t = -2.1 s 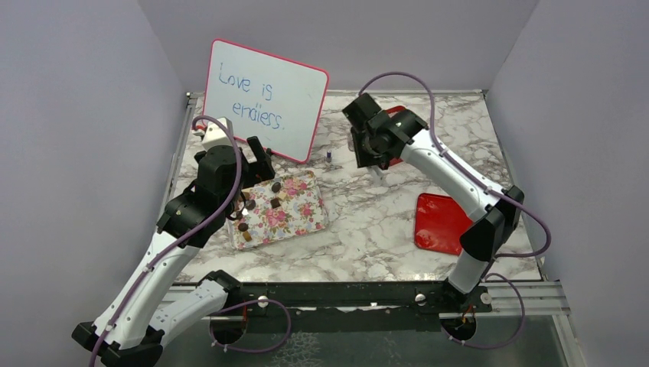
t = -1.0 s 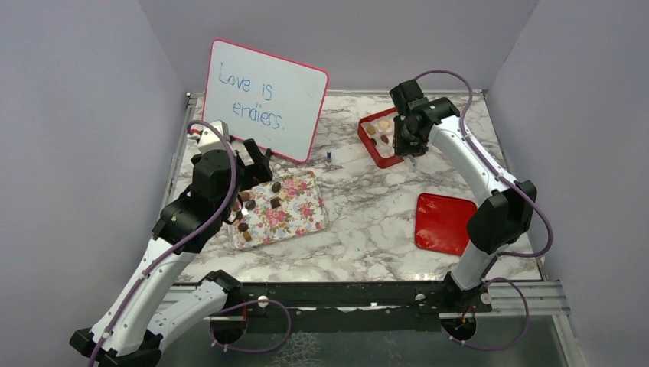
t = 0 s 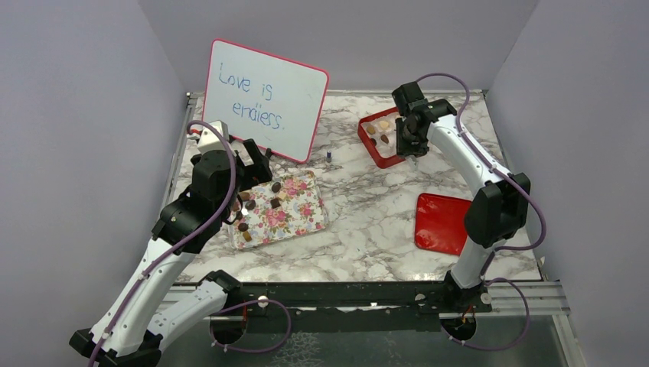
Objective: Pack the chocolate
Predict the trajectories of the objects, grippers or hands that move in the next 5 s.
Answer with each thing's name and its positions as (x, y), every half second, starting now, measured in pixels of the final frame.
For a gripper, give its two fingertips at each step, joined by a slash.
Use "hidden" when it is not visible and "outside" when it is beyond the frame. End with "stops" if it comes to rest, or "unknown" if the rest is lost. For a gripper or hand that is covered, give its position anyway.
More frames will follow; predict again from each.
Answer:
metal tongs: (406, 150) (405, 149) (402, 145) (387, 151) (355, 173) (323, 196) (303, 209) stops
robot's left gripper: (233, 167)/(266, 158) (233, 167)/(266, 158) (230, 167)/(264, 157) (227, 166)/(260, 156) (223, 164)/(256, 152) (216, 164)/(249, 151) (211, 165)/(244, 151) stops
robot's right gripper: (404, 157)/(412, 156) (405, 155)/(415, 154) (401, 149)/(411, 149) (379, 159)/(388, 157) (335, 193)/(343, 188) (313, 219)/(321, 214) (302, 219)/(310, 212) (298, 216)/(305, 209) stops

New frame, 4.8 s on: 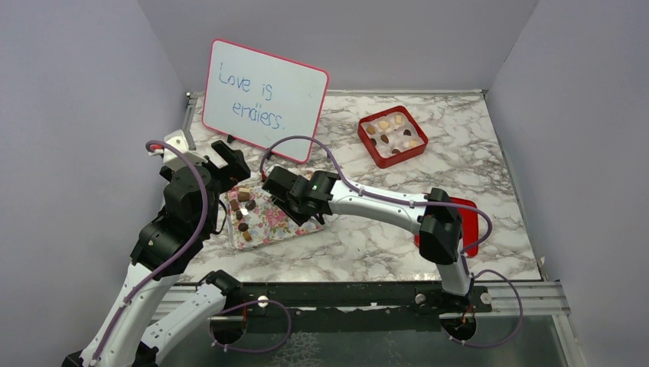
metal tongs: (296, 210) (301, 208) (304, 205) (315, 187) (344, 162) (375, 148) (385, 153) (390, 154) stops
robot's left gripper: (207, 165)/(240, 151) (208, 166)/(240, 151) (208, 166)/(241, 151) (215, 167)/(247, 153) (218, 168)/(250, 154) stops
robot's right gripper: (298, 217)/(303, 211) (302, 217)/(308, 211) (303, 213)/(309, 207) (308, 196)/(315, 191) (342, 170)/(350, 167) (373, 158)/(382, 156) (383, 164)/(391, 163) (388, 164)/(397, 163) stops

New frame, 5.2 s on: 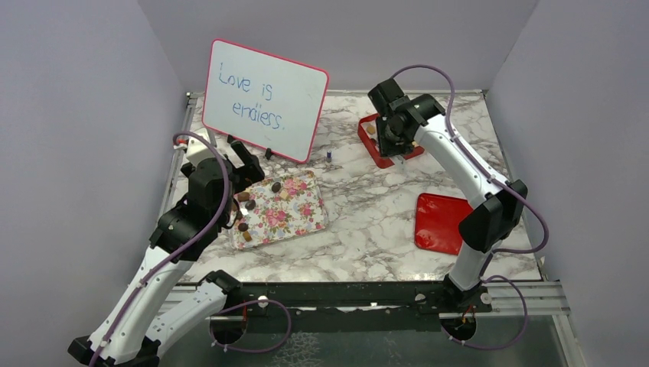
metal tongs: (390, 146) (378, 161) (370, 182) (370, 205) (366, 211) stops
red square lid: (446, 224) (446, 224) (446, 224) (446, 224) (446, 224) (446, 224) (446, 224) (446, 224) (444, 221) (440, 213) (425, 165)
robot's left gripper: (223, 170)/(255, 157) (229, 171)/(261, 158) (235, 168)/(268, 157) (238, 166)/(270, 155) (241, 164)/(274, 154) (245, 163)/(277, 154) (256, 166)/(287, 160) (256, 165)/(287, 159) (262, 171)/(293, 166) (271, 175)/(299, 175) (298, 158)/(320, 179)
robot's right gripper: (387, 157)/(396, 155) (373, 172)/(382, 170) (365, 190)/(375, 188) (368, 213)/(380, 209) (362, 220)/(378, 215) (362, 209)/(384, 204) (401, 200)/(410, 200) (411, 205)/(419, 206) (411, 210)/(416, 210) (414, 192)/(414, 192) (405, 154)/(405, 154)

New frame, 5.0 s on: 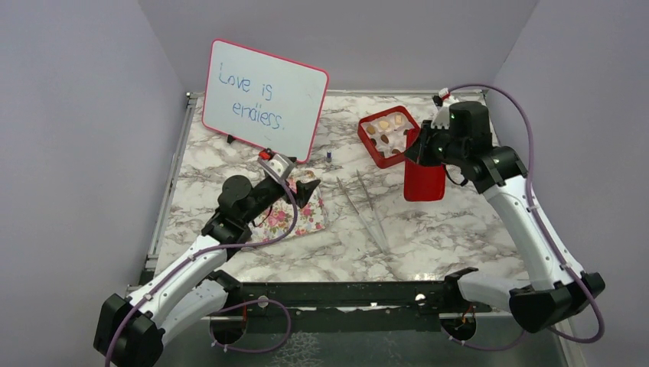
red square lid: (425, 165) (396, 184) (387, 190) (386, 192) (385, 194) (411, 171) (369, 160) (358, 182) (354, 193) (351, 192) (357, 157)
robot's left gripper: (298, 158)/(320, 179) (341, 141)/(347, 171) (365, 153)/(363, 180) (382, 158)/(376, 180) (382, 162)/(374, 182) (376, 165)/(375, 167) (335, 167)/(336, 170) (314, 189)/(315, 191) (315, 202)/(316, 205) (316, 204)/(316, 207) (295, 150)/(315, 180)
robot's right gripper: (405, 154)/(405, 154) (386, 176)/(386, 176) (377, 183)/(377, 183) (375, 186)/(375, 186) (375, 187)/(375, 187) (380, 173)/(384, 170) (398, 174)/(411, 149) (393, 181)/(405, 155) (392, 187)/(399, 166) (393, 189)/(394, 184) (388, 177)/(389, 176)

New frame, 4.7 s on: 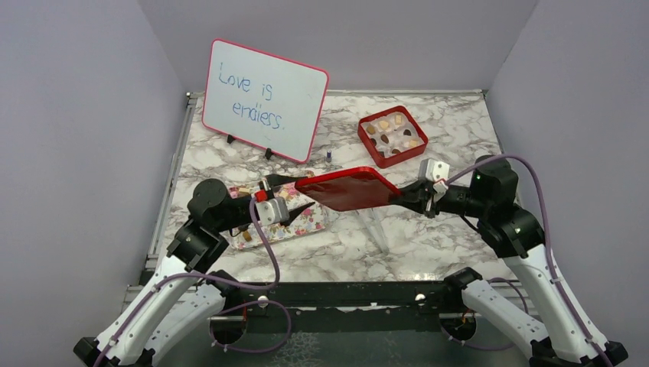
red square lid: (348, 189) (363, 137) (386, 118) (392, 115) (392, 119) (392, 124) (393, 130) (392, 134) stops
robot's left gripper: (309, 179)/(316, 201) (296, 134)/(320, 157) (310, 113)/(336, 123) (312, 150)/(336, 160) (304, 154)/(328, 165) (304, 156)/(328, 167) (303, 156)/(327, 167) (302, 157)/(326, 168) (313, 144)/(337, 151) (337, 122)/(359, 126) (350, 118)/(372, 124)
robot's right gripper: (391, 193)/(391, 193) (388, 165)/(389, 164) (390, 142)/(391, 143) (385, 132)/(385, 134) (381, 133)/(382, 134) (382, 137)/(382, 138) (384, 142)/(384, 147) (390, 154)/(392, 173) (400, 144)/(413, 163) (407, 122)/(427, 130) (410, 140)/(427, 153)

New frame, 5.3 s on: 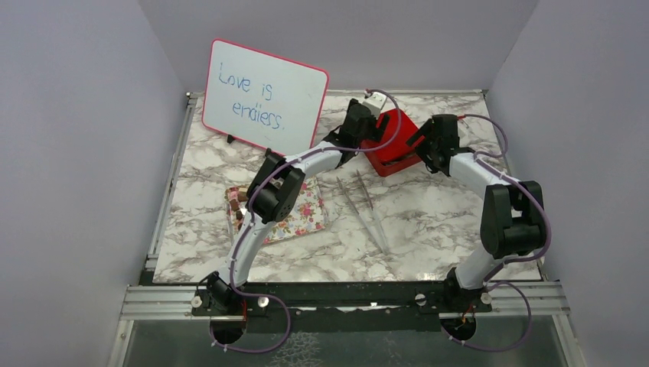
robot's left gripper: (359, 115)/(379, 125) (356, 100)/(375, 109) (359, 111)/(375, 118) (367, 122)/(378, 128) (369, 126)/(381, 134) (371, 128)/(383, 133) (364, 111)/(383, 117) (356, 122)/(377, 129) (352, 140)/(373, 143) (363, 137)/(375, 139) (359, 139)/(373, 141)
robot's right gripper: (408, 142)/(423, 157) (406, 149)/(420, 165) (405, 150)/(418, 165) (405, 152)/(416, 166) (408, 154)/(412, 161) (414, 158)/(415, 161) (415, 159)/(416, 162) (413, 157)/(417, 163) (415, 137)/(433, 148) (418, 133)/(435, 141) (418, 139)/(432, 145)

